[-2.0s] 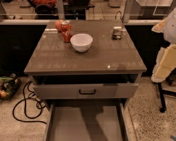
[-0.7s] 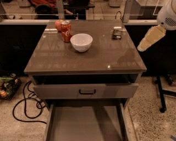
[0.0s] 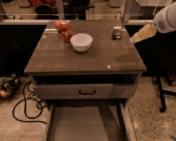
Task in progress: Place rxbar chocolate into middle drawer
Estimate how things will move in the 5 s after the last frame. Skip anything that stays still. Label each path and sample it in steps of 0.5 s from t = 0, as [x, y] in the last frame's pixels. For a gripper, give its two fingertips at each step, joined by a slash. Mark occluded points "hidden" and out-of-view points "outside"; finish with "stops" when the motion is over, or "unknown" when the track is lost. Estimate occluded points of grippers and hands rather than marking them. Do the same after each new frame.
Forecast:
robot gripper with yellow fingers: [131, 41]/[154, 27] [128, 36]/[153, 25] [121, 32]/[148, 24] [114, 30]/[141, 23] [108, 28]/[135, 23] [104, 30]/[132, 25] [102, 32]/[130, 28] [103, 33]/[131, 30] [103, 34]/[131, 32] stops

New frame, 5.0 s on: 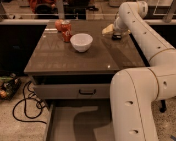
black rxbar chocolate bar: [117, 34] [117, 34] [117, 34] [117, 34] [117, 34] [118, 34] [119, 34] [121, 32] [122, 30] [124, 29] [124, 27]
robot gripper with yellow fingers: [103, 33]/[130, 33] [103, 33]/[130, 33] [103, 34]/[130, 34] [105, 34]/[130, 34] [109, 34]/[130, 35] [111, 34]/[128, 35] [114, 33]/[125, 34] [116, 32]/[127, 32] [117, 30]/[128, 30] [119, 29]/[129, 28] [119, 28]/[129, 26]

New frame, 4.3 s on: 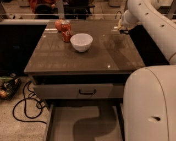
black rxbar chocolate bar: [123, 29] [124, 27] [125, 26] [125, 25] [123, 30] [122, 31] [123, 36] [123, 43] [126, 55] [130, 70] [134, 85]
robot gripper with yellow fingers: [118, 29]/[129, 29] [119, 28]/[129, 27] [120, 27]/[129, 24] [120, 27]/[128, 23] [119, 33]/[126, 26] [119, 33]/[125, 27] [120, 38]/[126, 31] [121, 46]/[126, 37] [125, 59]/[128, 49] [128, 75]/[130, 64] [132, 91]/[133, 79]

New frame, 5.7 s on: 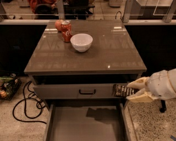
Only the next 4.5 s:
black rxbar chocolate bar: [130, 92] [119, 110] [110, 121] [102, 126] [99, 129] [98, 124] [97, 121] [97, 122] [96, 123] [95, 124]
robot gripper with yellow fingers: [127, 98]/[127, 86] [117, 117]/[116, 104] [108, 127]/[108, 114] [100, 132]/[100, 120] [97, 134]/[98, 122] [96, 129]/[97, 119] [96, 125]/[97, 115] [96, 126]/[97, 116] [95, 127]/[96, 117] [95, 127]/[96, 118]

